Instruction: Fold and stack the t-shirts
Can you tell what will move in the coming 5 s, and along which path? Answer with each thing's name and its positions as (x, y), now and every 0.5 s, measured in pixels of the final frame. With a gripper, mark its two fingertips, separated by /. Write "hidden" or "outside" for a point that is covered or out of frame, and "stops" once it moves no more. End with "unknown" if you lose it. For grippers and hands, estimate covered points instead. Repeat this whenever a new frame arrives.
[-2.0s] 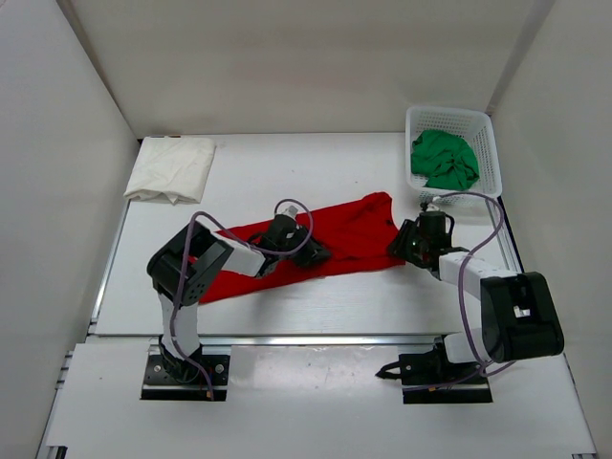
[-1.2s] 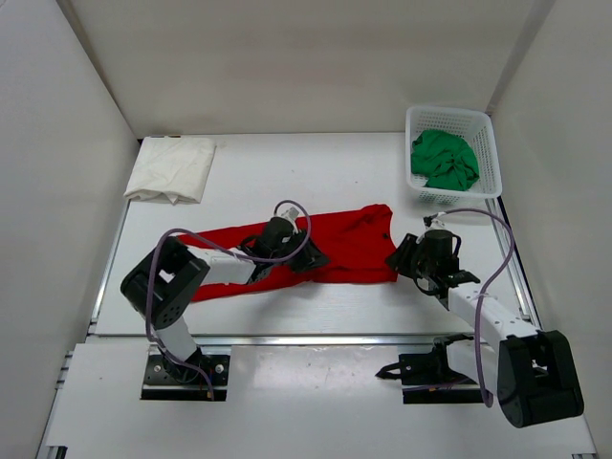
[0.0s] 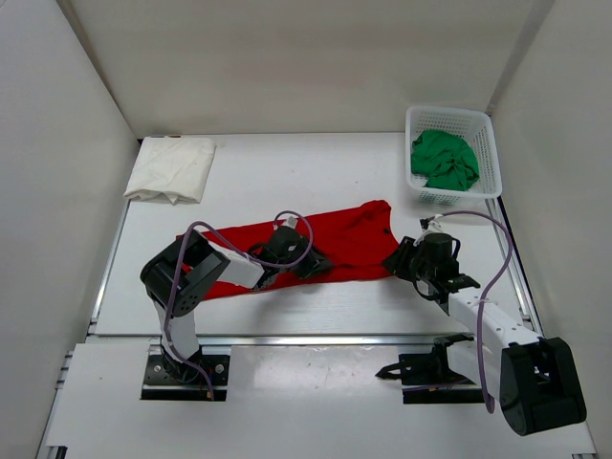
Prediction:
robot's left gripper: (328, 268)/(333, 264) (334, 267)/(337, 263) (329, 267)/(334, 263) (331, 263)/(331, 263) (328, 256)/(328, 256) (315, 272)/(316, 271) (315, 270)/(315, 269) (315, 270)/(315, 270) (314, 270)/(314, 269) (329, 268)/(333, 264) (321, 270)/(326, 266)
robot's right gripper: (383, 262)/(387, 263) (382, 262)/(386, 263) (381, 262)/(385, 263) (381, 262)/(384, 263) (381, 262)/(385, 263) (379, 259)/(384, 261) (368, 247)/(373, 248) (373, 238)/(373, 238) (386, 243)/(386, 243) (388, 251)/(390, 252) (385, 260)/(389, 262)

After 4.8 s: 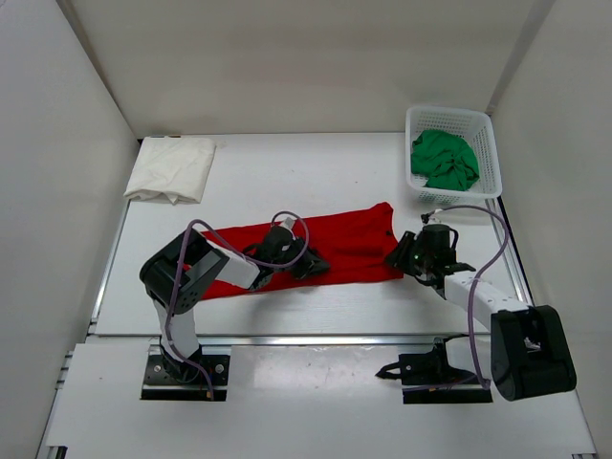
red t-shirt: (301, 251) (301, 251) (302, 251) (303, 250) (303, 250) (303, 251) (303, 253) (302, 254) (301, 255) (294, 247) (275, 224)
robot's left gripper: (326, 269)/(329, 266) (324, 268)/(329, 264) (327, 268)/(332, 265) (332, 267)/(333, 267) (335, 263)/(335, 262) (329, 271)/(330, 270) (319, 275)/(325, 270) (257, 248)/(261, 241) (216, 252)/(218, 243) (254, 252)/(260, 247) (255, 271)/(263, 267)
robot's right gripper: (386, 259)/(390, 261) (386, 262)/(387, 262) (384, 258)/(387, 259) (386, 258)/(386, 258) (385, 254)/(385, 254) (392, 270)/(392, 270) (391, 259)/(395, 260) (367, 241)/(367, 241) (371, 239)/(373, 240) (347, 227)/(347, 227) (323, 161)/(328, 161)

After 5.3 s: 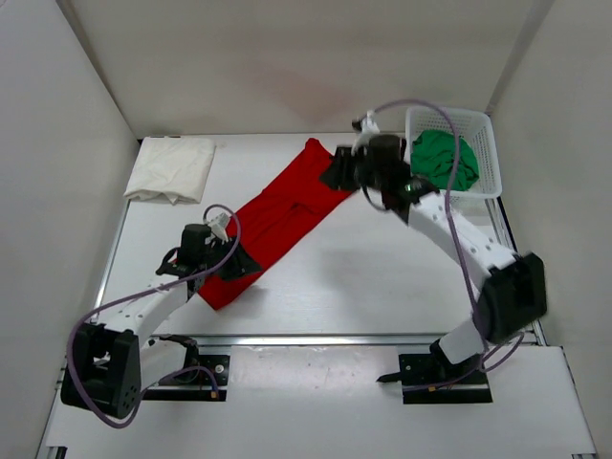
red t-shirt: (274, 224) (274, 224) (306, 230) (326, 233) (334, 235) (332, 241) (330, 234) (330, 221) (329, 214) stops
robot's left gripper: (254, 271)/(263, 267) (251, 260)/(260, 257) (258, 266)/(267, 265) (269, 287)/(283, 287) (294, 317)/(308, 319) (305, 322)/(306, 323) (281, 330)/(282, 330) (298, 229)/(299, 229) (293, 214)/(300, 211) (302, 237)/(308, 234) (298, 274)/(304, 272)
robot's right gripper: (318, 181)/(324, 180) (281, 259)/(290, 258) (299, 256)/(299, 256) (360, 256)/(367, 258) (375, 307)/(381, 309) (374, 318)/(374, 318) (364, 322)/(364, 322) (372, 240)/(372, 240) (365, 213)/(365, 213) (355, 205)/(355, 205) (324, 217)/(324, 217)

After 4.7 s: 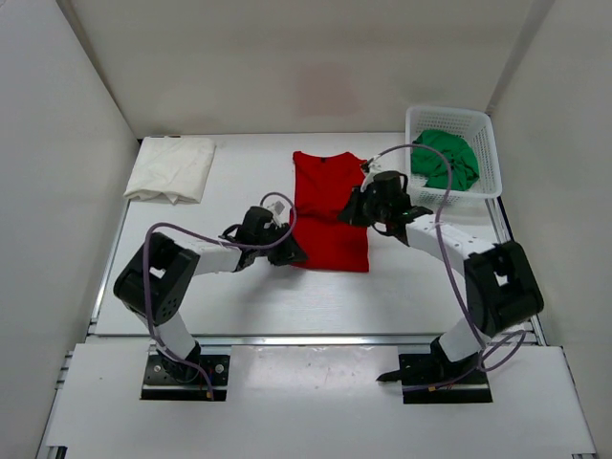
red t-shirt: (329, 212) (329, 212) (328, 215) (327, 220) (326, 224) (321, 227) (315, 226) (316, 221) (317, 218) (314, 225) (314, 229)
robot's left gripper: (302, 259)/(308, 257) (296, 274)/(301, 272) (278, 268)/(289, 265) (286, 265)/(294, 263) (290, 267)/(290, 267) (273, 304)/(273, 304) (275, 207)/(275, 207) (270, 189)/(284, 179) (292, 219)/(302, 214) (287, 260)/(299, 255) (260, 250)/(284, 240)
robot's right gripper: (339, 217)/(339, 217) (329, 211)/(329, 211) (364, 227)/(367, 228) (365, 270)/(371, 271) (366, 270)/(366, 270) (361, 309)/(361, 309) (361, 206)/(361, 206) (355, 180)/(358, 182) (341, 218)/(341, 218) (341, 248)/(341, 248) (341, 252)/(350, 253)

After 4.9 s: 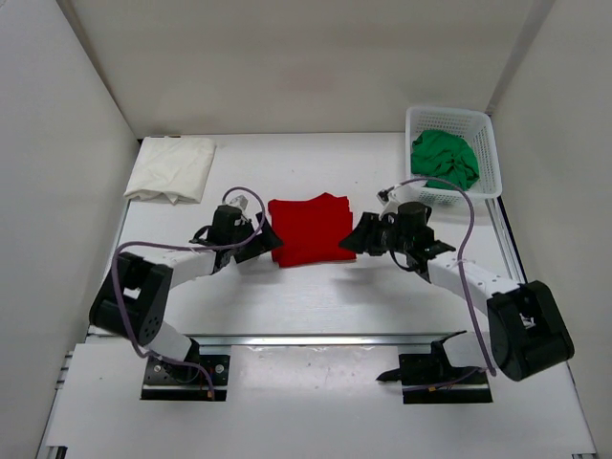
red t-shirt: (312, 230) (323, 223) (293, 209) (191, 180) (172, 175) stops
green t-shirt: (445, 160) (445, 160) (445, 160) (445, 160) (445, 160) (445, 160) (445, 160) (445, 160) (404, 191) (356, 228) (309, 264)
robot's left gripper: (259, 253)/(283, 243) (297, 225)/(303, 223) (292, 165)/(294, 164) (146, 180)/(155, 155) (155, 210)/(162, 183) (275, 198)/(278, 197) (301, 265)/(307, 265) (296, 265)/(303, 265) (289, 259)/(295, 258) (257, 229)/(261, 227) (236, 231)/(240, 227)
robot's right gripper: (340, 245)/(348, 245) (349, 263)/(357, 263) (355, 263)/(362, 265) (345, 274)/(352, 275) (347, 244)/(347, 244) (421, 161)/(421, 161) (434, 164)/(450, 169) (438, 162)/(445, 164) (443, 148)/(443, 148) (413, 40)/(413, 40) (345, 158)/(345, 158)

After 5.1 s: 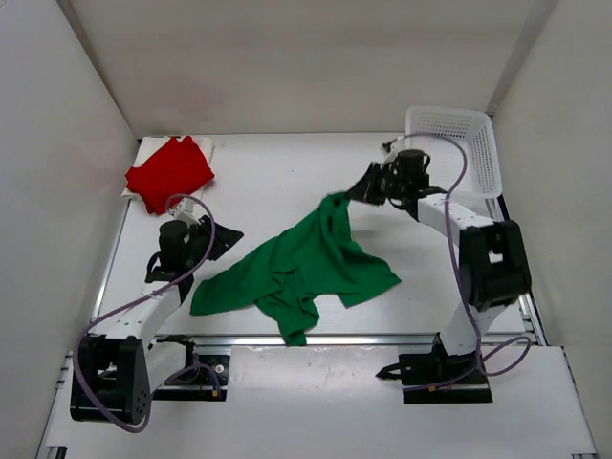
green t-shirt: (300, 271) (301, 270) (303, 268) (305, 257) (298, 251) (297, 245) (303, 241) (304, 241) (304, 241) (305, 241) (309, 243)
robot's left gripper: (237, 237)/(243, 233) (238, 272)/(263, 269) (254, 284)/(255, 284) (259, 242)/(259, 242) (220, 226)/(220, 226) (246, 197)/(256, 196) (206, 218)/(221, 209) (203, 238)/(214, 228) (215, 226)/(217, 225) (224, 224)/(224, 224) (241, 243)/(241, 243)
robot's right gripper: (345, 193)/(345, 193) (354, 205)/(363, 207) (372, 264)/(389, 267) (378, 266)/(379, 267) (371, 263)/(371, 263) (372, 267)/(372, 267) (374, 266)/(374, 266) (373, 269)/(373, 269) (372, 267)/(372, 267) (377, 273)/(388, 275) (382, 291)/(391, 292)

